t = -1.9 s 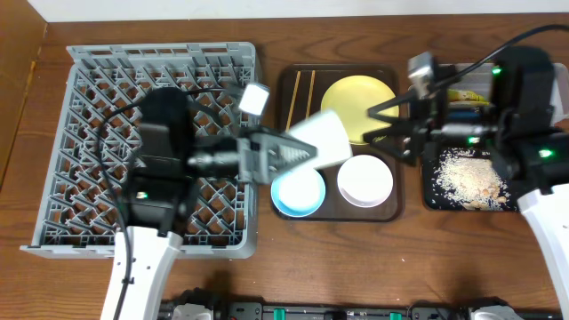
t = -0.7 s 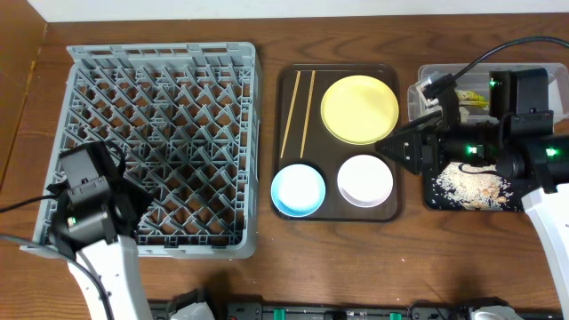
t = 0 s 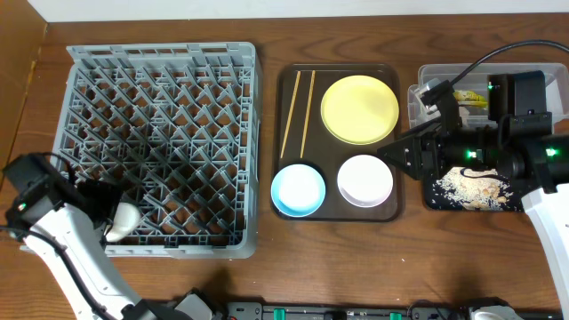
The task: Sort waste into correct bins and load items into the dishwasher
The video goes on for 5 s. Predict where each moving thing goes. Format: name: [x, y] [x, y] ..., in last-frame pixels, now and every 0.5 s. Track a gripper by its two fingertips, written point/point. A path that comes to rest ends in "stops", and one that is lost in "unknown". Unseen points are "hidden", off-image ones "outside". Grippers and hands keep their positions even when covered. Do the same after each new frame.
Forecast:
left gripper: [123, 190]/[105, 235] [187, 176]/[178, 211] [252, 162]/[251, 188] [269, 163]/[268, 189] [269, 163]/[268, 189] [269, 163]/[268, 189] [269, 163]/[268, 189] [269, 163]/[268, 189] [269, 162]/[268, 188] [288, 143]/[287, 169] [310, 125]/[298, 134]
right gripper: [378, 150]/[380, 155] [368, 148]/[375, 160] [359, 146]/[370, 166] [353, 145]/[365, 166] [352, 147]/[366, 170] [408, 154]/[417, 187] [442, 180]/[470, 198] [440, 188]/[497, 182] stops

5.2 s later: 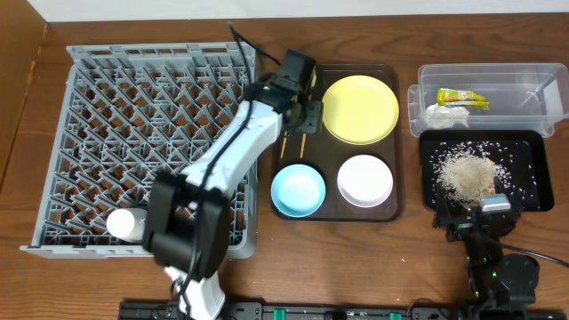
white cup: [130, 224] [130, 224] [130, 224] [130, 224] [130, 224] [130, 224] [130, 224] [130, 224] [129, 224] [120, 225] [114, 226]
wooden chopstick: [308, 114] [308, 114] [308, 116] [270, 116] [239, 120] [237, 127] [237, 130] [237, 130] [237, 130] [229, 130] [223, 130]
wooden chopstick: [290, 114] [290, 114] [290, 114] [290, 114] [290, 114] [290, 114] [282, 114] [269, 117] stops
grey dish rack: [151, 150] [151, 150] [151, 150] [151, 150] [151, 150] [151, 150] [151, 150] [151, 150] [151, 150] [141, 152] [135, 153]
left gripper: [317, 120]/[299, 118] [315, 125]/[299, 122] [311, 126]/[302, 124] [273, 119]/[268, 118] [243, 121]/[236, 121] [269, 115]/[256, 113] [295, 118]/[278, 115] [300, 122]/[281, 118] [294, 111]/[277, 108] [278, 112]/[265, 110] [272, 113]/[261, 112]

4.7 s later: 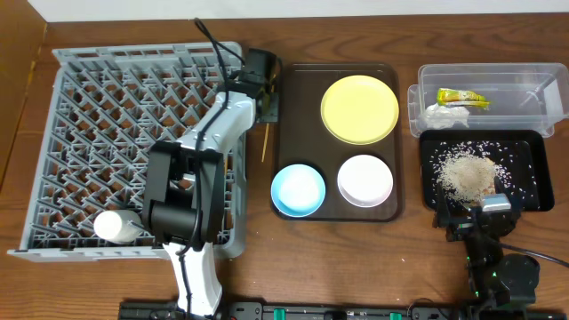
wooden chopstick: [269, 117] [269, 117] [269, 117] [271, 118] [257, 117] [224, 130] stops
pale pink bowl: [365, 180] [365, 180] [366, 181] [367, 181] [367, 181] [367, 181] [367, 181] [367, 181] [364, 181] [354, 170] [298, 125]
left gripper: [273, 113]/[261, 111] [271, 114]/[260, 112] [276, 118]/[264, 116] [276, 119]/[269, 117] [261, 115]/[255, 114] [229, 114]/[222, 113] [233, 121]/[219, 119] [325, 151]/[308, 144] [344, 172]/[329, 166] [346, 169]/[334, 164] [285, 126]/[283, 130]

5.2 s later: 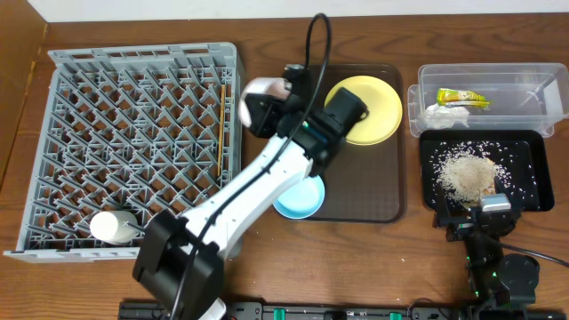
pale pink bowl: [264, 100] [229, 102] [193, 104] [193, 109] [210, 116] [215, 118] stops
light blue bowl: [298, 192] [298, 192] [298, 192] [298, 192] [298, 192] [300, 192] [305, 192] [333, 191] [270, 155] [196, 140] [179, 145]
left gripper: [247, 101]/[251, 112] [212, 102]/[216, 111] [176, 103]/[181, 111] [180, 102]/[184, 111] [243, 115]/[241, 124] [283, 148]/[274, 153] [293, 188]/[277, 186] [315, 184]/[304, 185] [257, 150]/[247, 149] [181, 148]/[185, 142] [163, 151]/[170, 150]

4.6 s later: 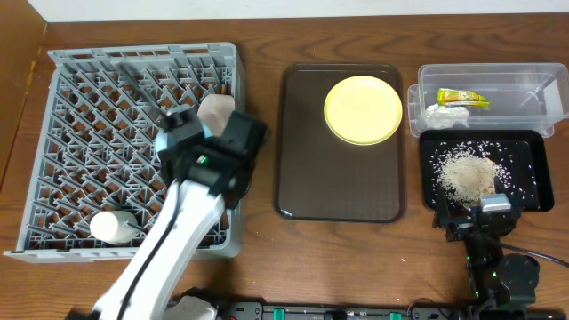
light blue bowl: [181, 139] [179, 147] [177, 153] [181, 151] [176, 158] [173, 164] [176, 165] [176, 166] [176, 166] stops
left gripper: [165, 149]/[172, 142] [163, 151]/[170, 152] [161, 153]/[168, 160] [165, 151]/[171, 158] [158, 158]/[164, 166] [155, 164]/[156, 173] [164, 168]/[155, 177] [169, 173]/[159, 181] [165, 172]/[155, 183] [157, 180]/[147, 197] [149, 190]/[142, 206]

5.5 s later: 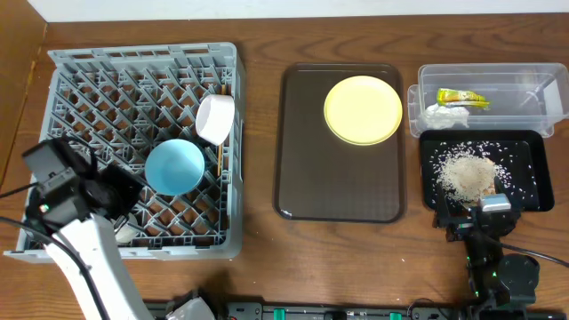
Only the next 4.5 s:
light blue bowl: [174, 167] [174, 165] [168, 168] [162, 171] [171, 160] [179, 156] [178, 158] [178, 160] [189, 164] [222, 171]
left gripper: [143, 184]/[135, 201] [160, 180]/[148, 192] [163, 180]/[151, 191] [165, 181]/[155, 190] [153, 158]/[160, 167] [158, 158]/[165, 166] [157, 159]/[164, 167] [159, 158]/[165, 167] [173, 164]/[181, 174] [257, 152]/[249, 161]

